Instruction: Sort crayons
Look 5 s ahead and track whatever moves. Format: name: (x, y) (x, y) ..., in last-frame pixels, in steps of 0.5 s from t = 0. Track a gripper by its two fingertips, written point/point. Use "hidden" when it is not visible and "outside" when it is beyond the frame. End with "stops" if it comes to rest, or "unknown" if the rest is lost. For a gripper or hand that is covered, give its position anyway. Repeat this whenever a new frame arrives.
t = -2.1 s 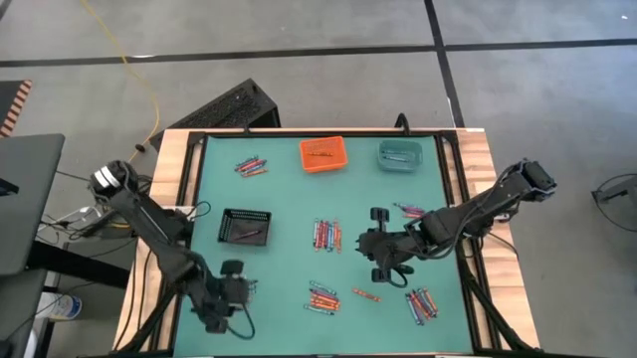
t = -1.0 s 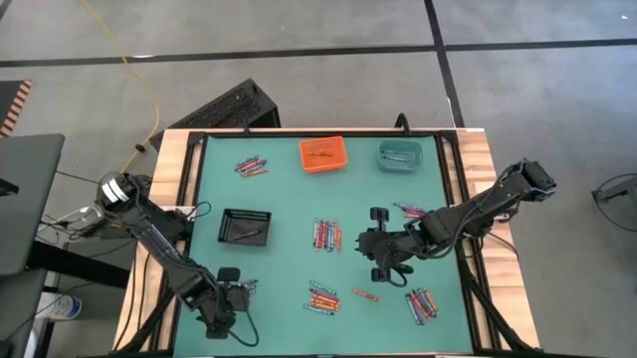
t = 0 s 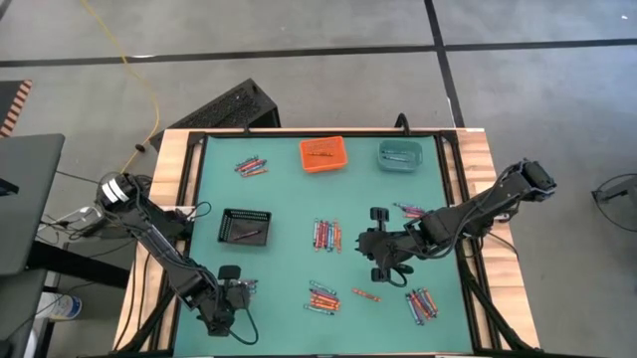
teal crayon: (244, 282) (244, 282) (244, 282) (244, 282) (244, 282) (244, 282) (244, 282) (244, 282) (243, 274) (240, 259) (237, 253)
robot's left gripper: (241, 305)/(240, 308) (241, 307)/(241, 311) (243, 304)/(242, 308) (248, 300)/(247, 304) (250, 295)/(248, 299) (241, 306)/(240, 309) (243, 303)/(242, 307) (245, 300)/(244, 304) (243, 297)/(242, 301) stops

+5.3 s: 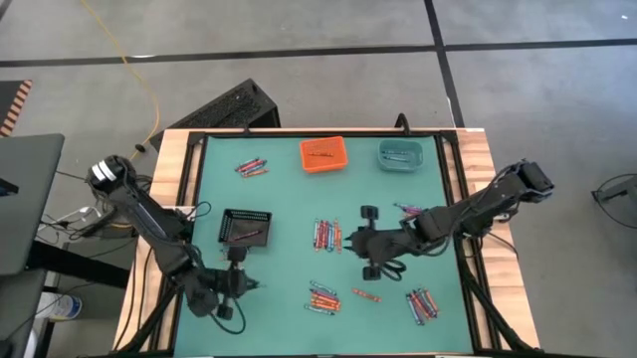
teal crayon: (257, 285) (274, 266) (277, 260) (282, 241) (284, 234) (284, 233) (312, 203) hidden hidden hidden hidden
robot's left gripper: (261, 284)/(261, 285) (274, 267)/(274, 268) (278, 258)/(278, 258) (284, 239)/(284, 239) (285, 233)/(285, 234) (286, 230)/(286, 232) (279, 225)/(281, 232) (276, 229)/(277, 236) stops
robot's right gripper: (344, 247)/(344, 241) (295, 270)/(294, 264) (289, 267)/(285, 252) (284, 251)/(282, 234) (282, 243)/(281, 228) (281, 232)/(281, 228) (313, 201)/(313, 201) (377, 149)/(377, 148) (397, 151)/(398, 151) (399, 154)/(401, 149) (418, 177)/(420, 171)

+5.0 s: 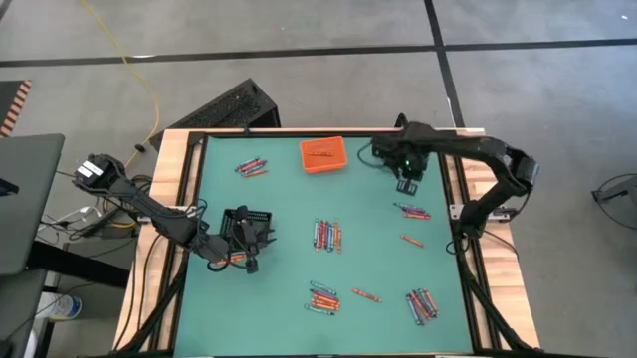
orange crayon: (412, 241) (412, 241) hidden hidden hidden hidden hidden (359, 209) hidden hidden (318, 156)
robot's left gripper: (275, 232)/(277, 239) (255, 229)/(254, 236) (240, 221)/(239, 228) (245, 225)/(244, 232) stops
robot's right gripper: (418, 177)/(420, 171) (400, 208)/(402, 202) (409, 226)/(411, 220) (408, 238)/(410, 233) (411, 246)/(413, 241) (409, 244)/(410, 239) (402, 239)/(402, 238) (347, 190)/(347, 189) (321, 152)/(321, 152) (320, 153)/(320, 150) (324, 157)/(325, 152)

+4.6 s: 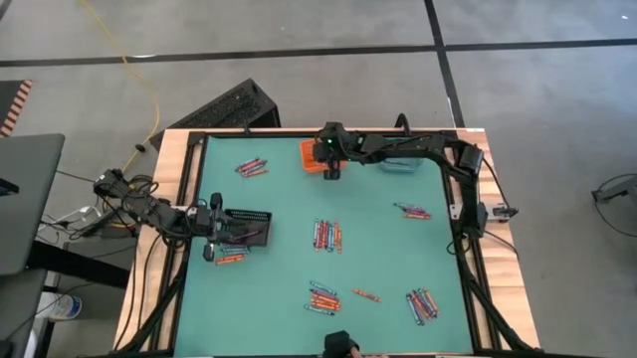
robot's right gripper: (320, 154)/(320, 149) (324, 162)/(325, 157) (328, 252)/(328, 246) (335, 294)/(334, 287) (317, 288)/(317, 282) (317, 286)/(319, 273) (319, 288)/(321, 277) (322, 285)/(324, 275) (330, 276)/(330, 275) (335, 249)/(335, 248) (373, 180)/(373, 180)

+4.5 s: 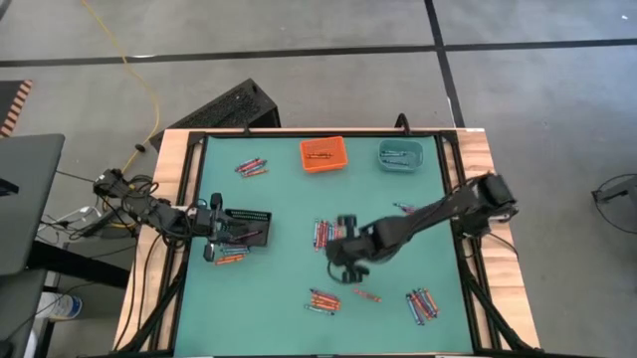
robot's right gripper: (335, 249)/(335, 248) (373, 180)/(373, 180) (394, 152)/(394, 152) (396, 150)/(397, 145) (381, 171)/(382, 164) (396, 244)/(401, 238) (363, 271)/(364, 263) (321, 295)/(320, 287) (313, 270)/(313, 263) (338, 218)/(341, 213) (331, 223)/(334, 218)

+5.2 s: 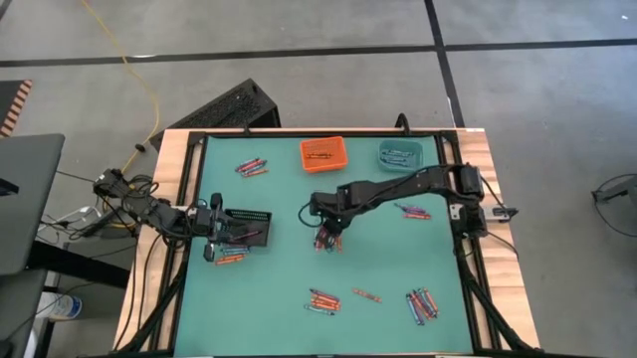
orange crayon: (339, 240) (339, 240) (339, 240) (339, 240) (340, 240) (340, 241) (386, 245) (420, 246) (430, 248) (401, 245) (399, 245)
orange crayon: hidden hidden (335, 232) (335, 232) (336, 232) (336, 232) (370, 229) (393, 222) (403, 218) stops
teal crayon: (331, 238) (331, 238) (331, 238) (331, 238) (332, 238) (332, 238) (359, 235) (376, 231) (389, 228) (396, 224) (395, 224)
teal crayon: (328, 239) (328, 239) (328, 239) (328, 239) (329, 239) (329, 240) (365, 245) (383, 272) (394, 295) stops
teal crayon: (316, 233) (316, 233) (316, 233) hidden hidden (306, 233) (301, 233) (301, 233) hidden (301, 233) (301, 233)
robot's right gripper: (329, 231)/(332, 226) (323, 224)/(327, 221) (326, 226)/(331, 223) (326, 233)/(330, 230) (323, 231)/(327, 227) (326, 230)/(330, 227) (329, 231)/(334, 228) (330, 226)/(331, 225) (297, 216)/(297, 216) (260, 214)/(260, 214) (244, 225)/(245, 223)

